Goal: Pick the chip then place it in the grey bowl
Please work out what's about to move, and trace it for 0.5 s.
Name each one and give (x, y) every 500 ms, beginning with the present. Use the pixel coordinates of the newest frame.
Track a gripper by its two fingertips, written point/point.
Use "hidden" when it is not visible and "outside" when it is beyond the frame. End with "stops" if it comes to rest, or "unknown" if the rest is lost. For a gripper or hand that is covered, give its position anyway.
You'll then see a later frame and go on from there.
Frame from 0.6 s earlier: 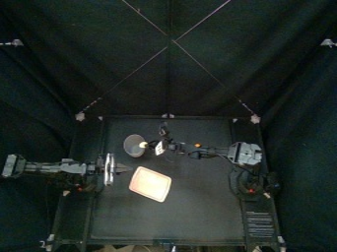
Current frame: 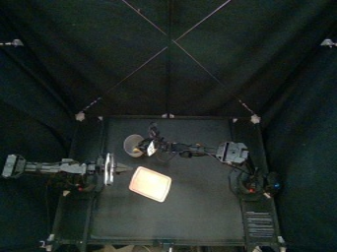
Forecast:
right gripper: (136, 146)/(136, 149) (153, 153)/(153, 155)

